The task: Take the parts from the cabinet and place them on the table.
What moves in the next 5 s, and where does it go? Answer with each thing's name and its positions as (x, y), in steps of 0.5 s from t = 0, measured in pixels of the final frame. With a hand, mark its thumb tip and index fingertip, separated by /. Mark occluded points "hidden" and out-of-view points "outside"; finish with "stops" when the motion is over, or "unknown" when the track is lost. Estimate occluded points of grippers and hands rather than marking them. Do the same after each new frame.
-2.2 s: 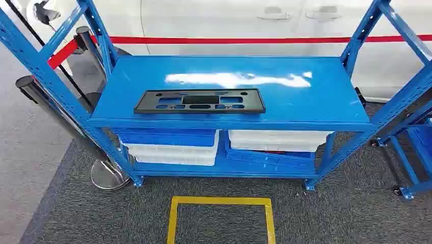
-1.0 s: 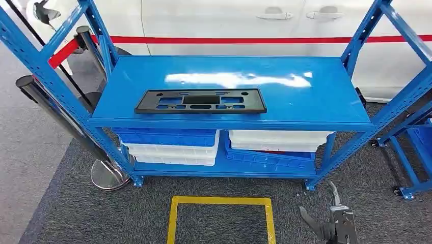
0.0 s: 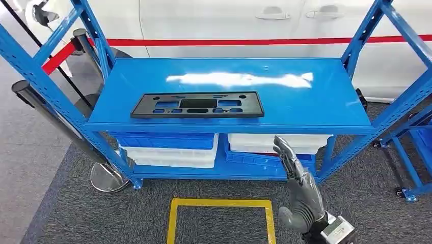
black license plate holder: (198, 104) (211, 107) (208, 108) (219, 108) (216, 109) (224, 111) (226, 113) (224, 114) (220, 118) (227, 124) (225, 129)
right robot hand: (281, 210)/(275, 147) (244, 198)/(241, 156) (243, 184)/(238, 149) (237, 177)/(235, 140) (231, 172)/(230, 133) (230, 170)/(229, 131) (228, 169)/(228, 129) (227, 168)/(228, 127) (227, 171)/(227, 129) (228, 175)/(225, 135) (226, 178)/(221, 138)

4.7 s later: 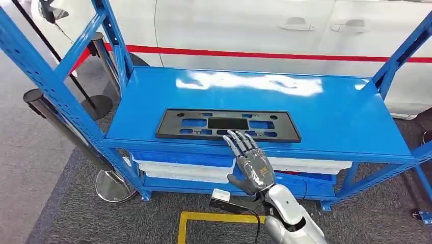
black license plate holder: (228, 125) (224, 131) (221, 137) (223, 143) (223, 144) (223, 140) (226, 136) (227, 136) (258, 161) (282, 193) (285, 223)
right robot hand: (228, 177)/(224, 137) (225, 178)/(219, 138) (225, 177)/(218, 138) (225, 177)/(217, 137) (227, 169)/(218, 134) (231, 152)/(225, 135) (232, 143)/(227, 130) (233, 143)/(228, 129) (258, 142)/(253, 134) (277, 150)/(272, 146) (281, 170)/(275, 167)

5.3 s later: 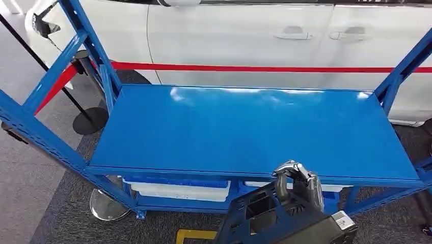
black license plate holder: (280, 228) (278, 222) (279, 224) (282, 226) (292, 226) (306, 228) (317, 233) (314, 235) (307, 237) (303, 237) (301, 237)
right robot hand: (280, 177)/(275, 173) (282, 175)/(275, 171) (284, 175)/(277, 172) (288, 176)/(282, 174) (303, 182)/(297, 179) (319, 189)/(313, 185) (326, 195)/(320, 192) (324, 197)/(318, 194) (316, 198)/(311, 195) (311, 199)/(306, 196) (306, 201)/(301, 197)

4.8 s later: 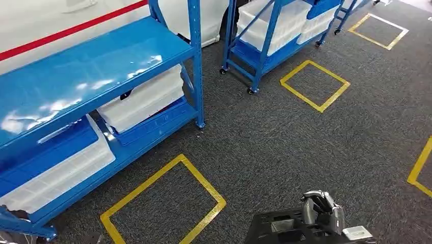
black license plate holder: (302, 237) (298, 236) (292, 235) (286, 234) (280, 233) (282, 233) (278, 233) (280, 232) (278, 234) (283, 237) (283, 237)
right robot hand: (308, 201)/(302, 197) (304, 200)/(299, 197) (300, 199)/(295, 195) (295, 197)/(290, 194) (291, 195)/(286, 192) (290, 194)/(285, 190) (286, 195)/(280, 191) (287, 193)/(281, 189) (286, 196)/(281, 193) (292, 201)/(286, 197) (292, 200)/(287, 196)
left robot hand: outside outside outside outside (117, 183)/(120, 164) (135, 190)/(143, 172) (140, 193)/(149, 176) (136, 219)/(143, 204) (125, 240)/(130, 228) outside outside

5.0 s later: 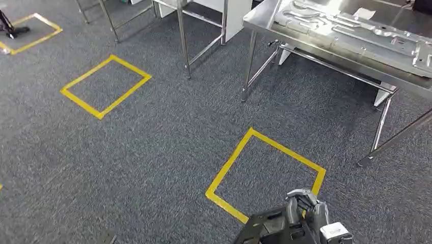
black license plate holder: (283, 237) (287, 228) (290, 220) (289, 215) (291, 208) (295, 201) (304, 193) (300, 200) (297, 197) (305, 184) (312, 170)
right robot hand: (292, 200)/(287, 196) (312, 189)/(306, 183) (330, 179)/(324, 175) (339, 175)/(334, 170) (344, 170)/(338, 164) (352, 164)/(346, 158) (360, 160)/(354, 155) (351, 160)/(344, 155) (346, 156)/(341, 152) (344, 151)/(339, 143) (342, 146)/(337, 134)

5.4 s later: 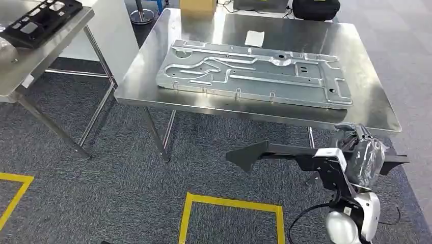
black license plate holder: (319, 159) (293, 142) (272, 124) (263, 116) (257, 113) (256, 114) (263, 120) (271, 127) (274, 132) (271, 134) (267, 135)
right robot hand: (341, 142)/(335, 127) (300, 123)/(295, 108) (278, 111)/(271, 92) (273, 105)/(265, 84) (270, 101)/(263, 81) (269, 101)/(262, 82) (270, 109)/(264, 92) (271, 118)/(266, 102) (269, 124)/(265, 109) (265, 127)/(259, 113) (263, 129)/(257, 115)

